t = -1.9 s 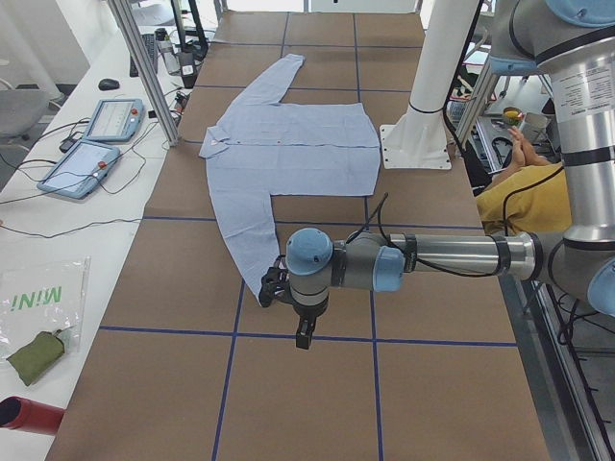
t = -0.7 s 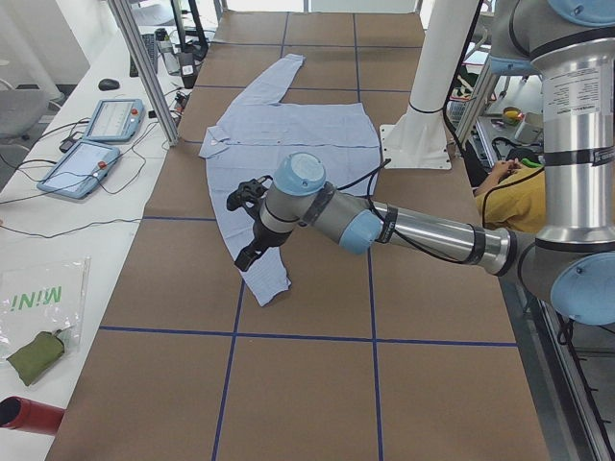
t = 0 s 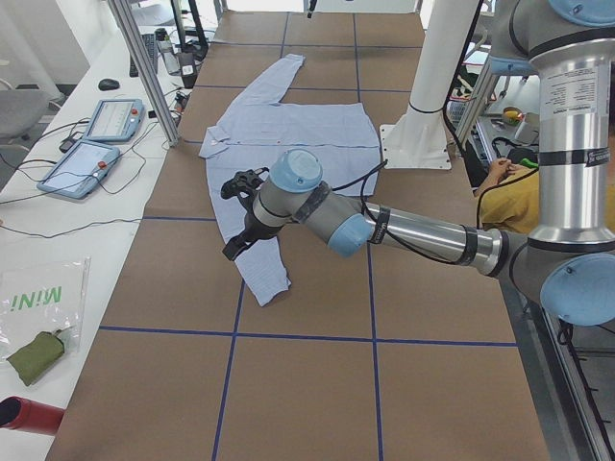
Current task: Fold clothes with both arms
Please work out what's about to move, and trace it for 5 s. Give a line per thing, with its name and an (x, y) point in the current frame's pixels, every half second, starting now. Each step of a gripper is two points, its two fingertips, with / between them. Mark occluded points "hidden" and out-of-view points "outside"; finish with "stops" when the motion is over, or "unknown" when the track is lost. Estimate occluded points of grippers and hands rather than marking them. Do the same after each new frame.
robot's right gripper: (309, 21)/(309, 15) (301, 44)/(303, 38) (302, 56)/(304, 51) (303, 60)/(305, 55) (303, 60)/(304, 59) (301, 57)/(301, 57) (283, 58)/(283, 58) (267, 72)/(267, 72) (258, 94)/(258, 94) (258, 124)/(258, 124) (266, 145)/(267, 145)

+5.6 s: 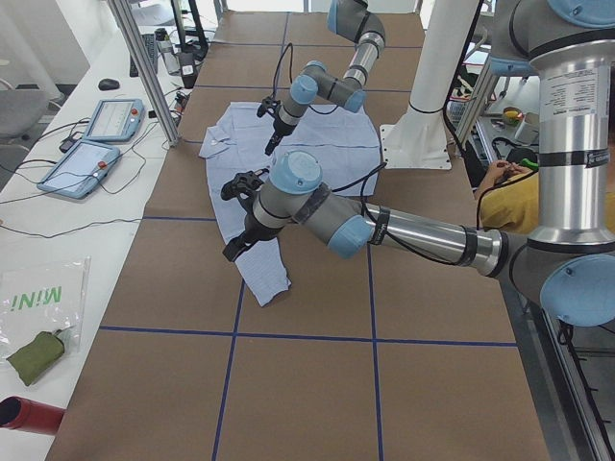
robot's left gripper: (232, 257)/(259, 238) (229, 248)/(258, 231) (244, 254)/(269, 235) (262, 279)/(281, 257) (275, 290)/(286, 266) (285, 292)/(289, 274) (281, 292)/(284, 278) (275, 292)/(278, 278) (277, 293)/(280, 278) (279, 292)/(282, 283) (285, 276)/(286, 276)
robot's right gripper: (268, 154)/(276, 143) (249, 127)/(261, 114) (245, 87)/(254, 75) (258, 49)/(261, 38) (277, 23)/(276, 16) (285, 15)/(283, 8) stops

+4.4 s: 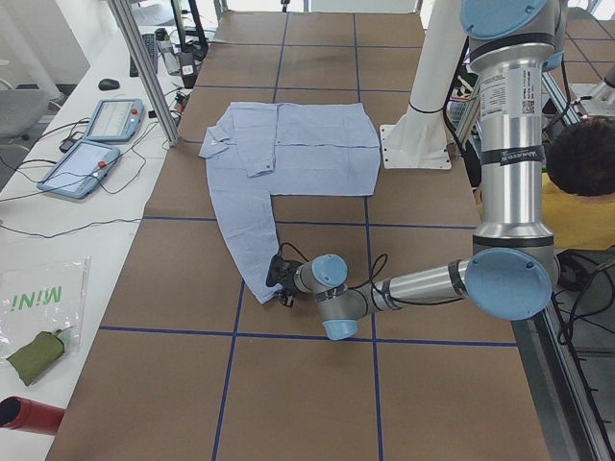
light blue shirt: (276, 170) (278, 166) (281, 162) (284, 158) (289, 152) stops
robot's left gripper: (279, 294)/(282, 281) (283, 283)/(283, 282) (282, 240)/(283, 239) (263, 179)/(264, 178) (266, 125)/(266, 124) (281, 111)/(281, 110) (296, 118)/(297, 111) (301, 119)/(306, 101) (307, 122)/(314, 104) (314, 133)/(323, 115) (325, 164)/(332, 145)
robot's right gripper: (285, 14)/(283, 7) (285, 14)/(283, 7) (285, 14)/(283, 7) (285, 14)/(284, 7) (285, 15)/(284, 8) (285, 15)/(284, 8) (285, 14)/(284, 7) (284, 15)/(283, 8) (288, 26)/(289, 20) (310, 48)/(313, 42) (334, 70)/(337, 63)

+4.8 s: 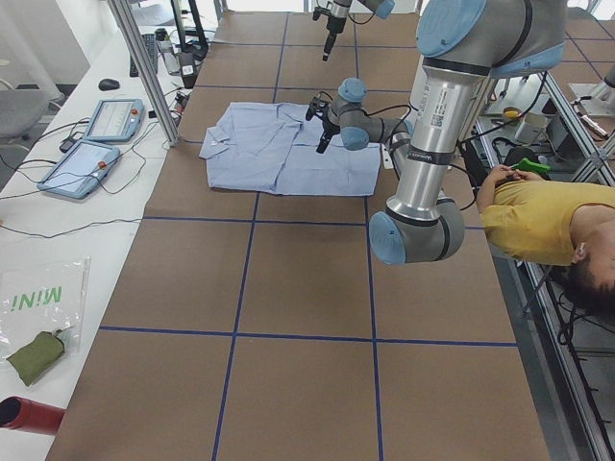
robot's left gripper: (319, 151)/(327, 134) (339, 176)/(344, 157) (361, 188)/(362, 169) (367, 195)/(366, 179) (368, 197)/(367, 182) (368, 197)/(367, 186) (367, 194)/(367, 189) (367, 190)/(367, 190) (366, 184)/(366, 184) stops
robot's right gripper: (325, 62)/(328, 55) (343, 79)/(346, 72) (349, 83)/(351, 76) (350, 84)/(352, 76) (350, 84)/(352, 76) (350, 84)/(352, 76) (350, 84)/(352, 76) (351, 85)/(353, 77) (354, 87)/(356, 79) (357, 93)/(360, 86) (359, 104)/(361, 98)

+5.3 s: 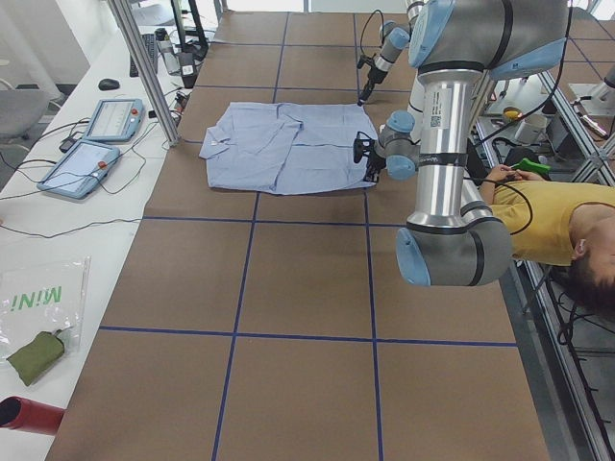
robot's left gripper: (366, 180)/(366, 180) (366, 180)/(366, 180) (367, 179)/(367, 179) (367, 178)/(367, 178) (368, 176)/(367, 176) (368, 175)/(368, 174) (368, 170)/(368, 169) (381, 144)/(381, 144) (383, 124)/(383, 124) (338, 129)/(338, 129) (301, 131)/(301, 131)
robot's right gripper: (359, 106)/(361, 101) (361, 107)/(362, 104) (361, 106)/(361, 105) (361, 106)/(361, 105) (361, 106)/(362, 105) (362, 107)/(362, 106) (362, 101)/(362, 101) (372, 67)/(372, 67) (364, 52)/(364, 52) (333, 47)/(333, 47) (304, 62)/(304, 62)

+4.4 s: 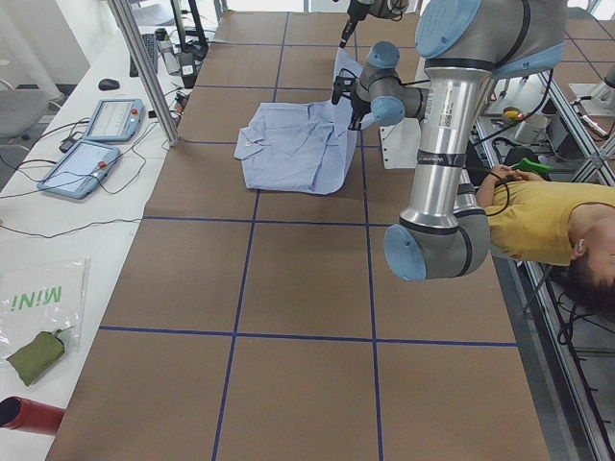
light blue shirt: (301, 141) (295, 143) (289, 145) (284, 147) stops
robot's left gripper: (350, 129)/(350, 129) (310, 128)/(310, 128) (277, 149)/(277, 149) (257, 166)/(257, 166) (252, 173)/(252, 173) (248, 174)/(248, 173) (243, 173)/(244, 173) (236, 176)/(247, 165) (252, 183)/(266, 167) (288, 193)/(298, 175) (302, 195)/(309, 181)
robot's right gripper: (341, 48)/(341, 48) (310, 56)/(310, 56) (287, 76)/(287, 75) (272, 79)/(272, 79) (267, 90)/(267, 90) (265, 92)/(265, 92) (263, 93)/(263, 93) (262, 92)/(266, 87) (261, 91)/(269, 81) stops

